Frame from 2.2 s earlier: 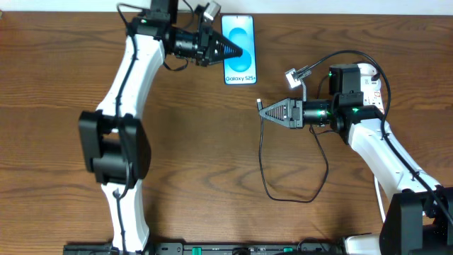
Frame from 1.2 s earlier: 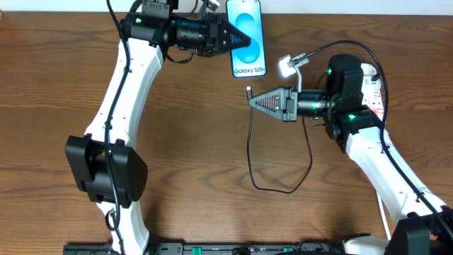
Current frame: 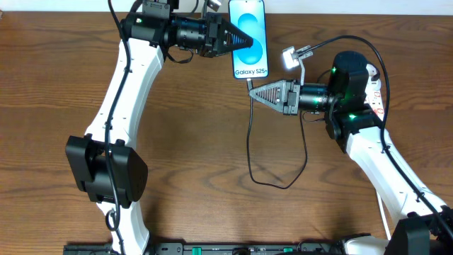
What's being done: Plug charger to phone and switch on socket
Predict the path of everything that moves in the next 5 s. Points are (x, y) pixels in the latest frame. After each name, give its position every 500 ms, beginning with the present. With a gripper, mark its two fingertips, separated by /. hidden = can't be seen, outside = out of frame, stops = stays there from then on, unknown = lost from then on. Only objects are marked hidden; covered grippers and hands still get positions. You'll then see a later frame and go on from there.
Galaxy phone with blue screen: (248, 38) (248, 36) (240, 33) (241, 33) (242, 33) (245, 33) (244, 32) stops
robot's left gripper: (252, 42)/(253, 42) (252, 40)/(252, 39) (244, 36)/(244, 35) (245, 36)/(245, 36) (246, 37)/(247, 37) (249, 38)/(249, 38) (249, 36)/(249, 36) stops

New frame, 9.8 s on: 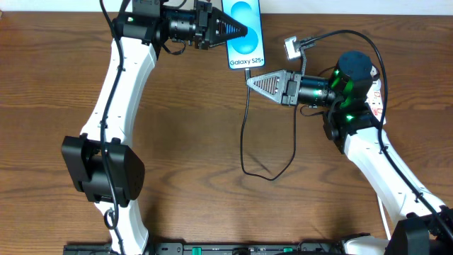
Galaxy phone with blue screen: (243, 28) (244, 30) (243, 47) (243, 71) (246, 105) (248, 116) (248, 122) stops
black charger cable: (295, 122) (296, 121) (295, 128) (299, 135) (307, 142) (311, 145) stops
robot's left gripper: (248, 33)/(248, 32) (249, 34)/(249, 33) (256, 39)/(257, 38) (240, 79)/(241, 79) (247, 113)/(248, 113) (251, 123)/(252, 123) (249, 124)/(254, 123) (243, 126)/(253, 124) (233, 127)/(250, 124) (197, 112)/(221, 108) (172, 80)/(206, 74)
robot's right gripper: (248, 81)/(248, 81) (250, 77)/(250, 77) (253, 70)/(257, 72) (267, 93)/(282, 110) (289, 113)/(314, 130) (291, 115)/(318, 131) (291, 115)/(318, 132) (292, 116)/(318, 133) (298, 122)/(327, 139) (306, 118)/(337, 134) (359, 80)/(392, 100)

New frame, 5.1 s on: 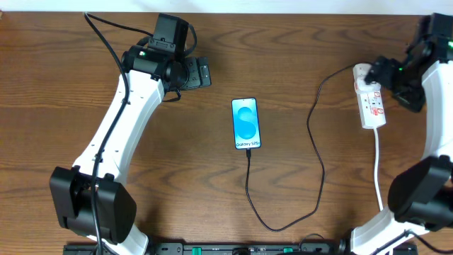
robot's right gripper: (370, 81)/(403, 102) (403, 90)/(429, 115) (386, 91)/(409, 115) (387, 89)/(409, 113) (383, 94)/(405, 119) (383, 93)/(404, 117) (381, 91)/(401, 116) (381, 91)/(401, 116) (378, 92)/(400, 116) (370, 97)/(391, 121) (387, 91)/(410, 121)

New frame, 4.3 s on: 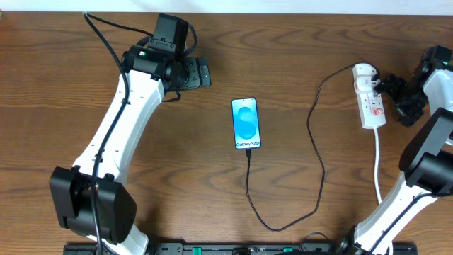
robot's right gripper: (376, 94)/(398, 118) (380, 94)/(402, 121) (376, 110)/(402, 138) (352, 140)/(379, 165) (345, 146)/(371, 171) (347, 148)/(377, 169) (321, 146)/(356, 145) (311, 150)/(348, 140) (316, 145)/(355, 137) (318, 147)/(357, 142) (321, 146)/(360, 143)

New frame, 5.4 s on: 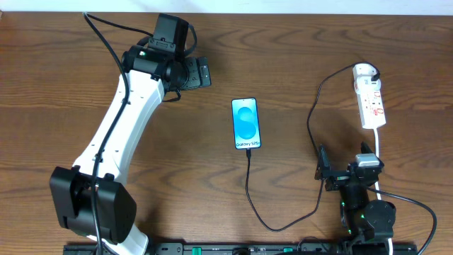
robot's left gripper: (171, 80)/(206, 74) (171, 80)/(206, 74) (171, 80)/(206, 74) (166, 93)/(200, 87) (145, 118)/(182, 114) (138, 134)/(176, 142) (141, 141)/(178, 149) (138, 148)/(174, 155) (138, 142)/(174, 151) (134, 141)/(170, 148) (124, 140)/(161, 143)

